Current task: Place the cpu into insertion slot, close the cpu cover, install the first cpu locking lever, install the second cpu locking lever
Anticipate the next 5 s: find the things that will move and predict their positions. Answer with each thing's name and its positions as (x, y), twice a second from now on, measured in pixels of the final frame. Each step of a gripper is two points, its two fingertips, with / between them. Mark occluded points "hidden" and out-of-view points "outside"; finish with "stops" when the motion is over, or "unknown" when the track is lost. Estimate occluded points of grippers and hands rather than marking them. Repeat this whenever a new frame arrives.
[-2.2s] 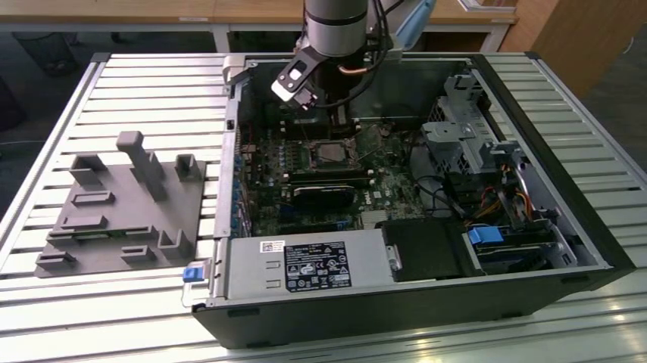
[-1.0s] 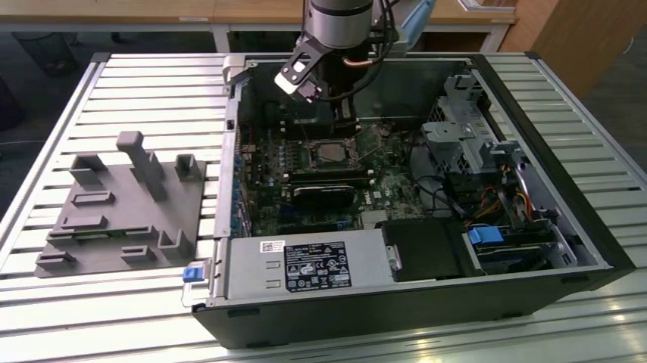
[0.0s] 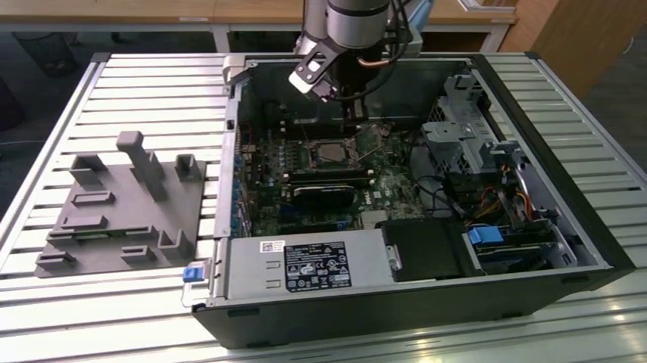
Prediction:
gripper: (349, 140)/(349, 140) (351, 139)/(351, 139) (352, 136)/(352, 136) (355, 135)/(355, 135) (359, 135)/(359, 135) (360, 135)/(360, 135) (362, 135)/(362, 135) (364, 135)/(364, 134) (368, 134)/(368, 134) (370, 133)/(370, 133) (374, 133)/(373, 132)

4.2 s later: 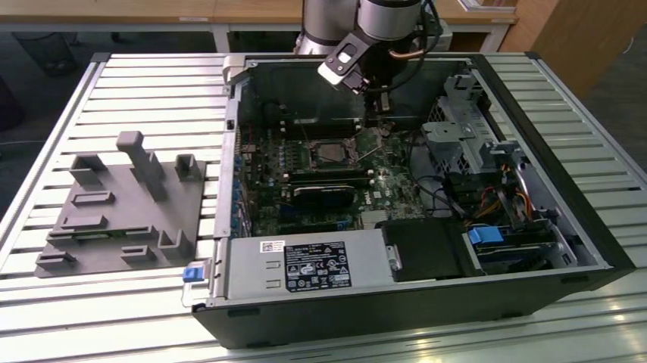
gripper: (370, 134)/(370, 134) (371, 133)/(371, 133) (376, 132)/(376, 132) (382, 132)/(382, 132) (389, 132)/(389, 131) (391, 133)/(391, 132) (391, 134)/(391, 134) stops

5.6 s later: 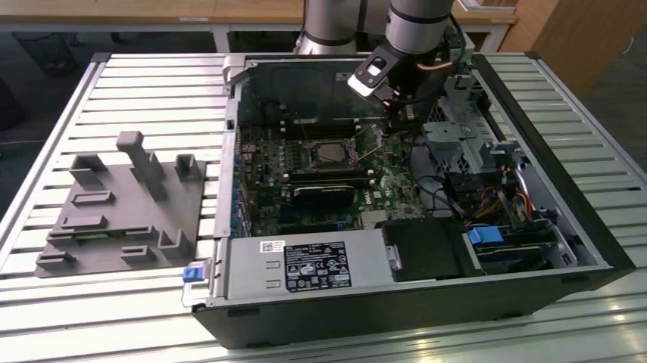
metal CPU locking lever: (371, 149) (371, 149) (371, 149) (371, 149) (371, 149) (371, 149) (370, 149) (368, 148) (363, 146) (359, 145) (356, 144)
gripper: (389, 140)/(389, 139) (389, 140)/(389, 140) (389, 141)/(389, 141) (389, 141)/(389, 141) (391, 141)/(390, 140) (390, 141)/(390, 141) (390, 142)/(390, 142) (385, 143)/(385, 143) (378, 143)/(378, 143) (372, 144)/(372, 143) (367, 144)/(367, 144)

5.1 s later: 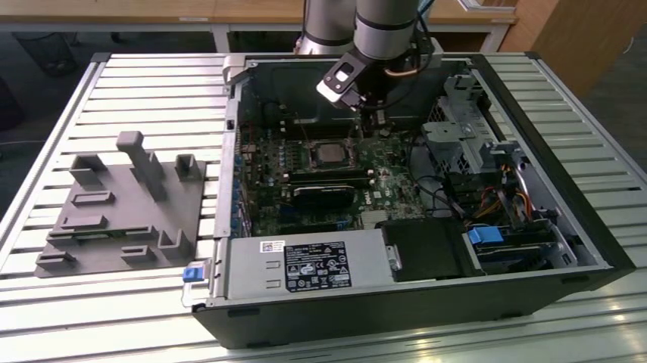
metal CPU locking lever: (355, 144) (352, 144) (349, 145) (346, 146) (344, 148) (341, 150) (339, 151) (337, 153) (335, 157) (333, 161) (333, 162)
gripper: (366, 144)/(366, 144) (361, 144)/(361, 144) (358, 145)/(358, 144) (354, 145)/(354, 145) (349, 146)/(349, 145) (344, 147)/(343, 147) (342, 150)/(342, 150) (341, 152)/(341, 152) (337, 155)/(337, 154) (330, 157)/(330, 157) (325, 159)/(325, 159)

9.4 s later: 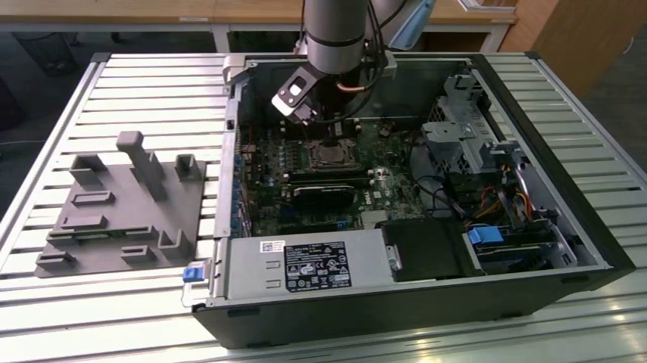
gripper: (332, 153)/(332, 153) (332, 153)/(332, 153) (332, 153)/(332, 152) (332, 152)/(332, 152) (332, 151)/(332, 151) (332, 150)/(332, 149) (333, 146)/(333, 146) (333, 141)/(333, 141) stops

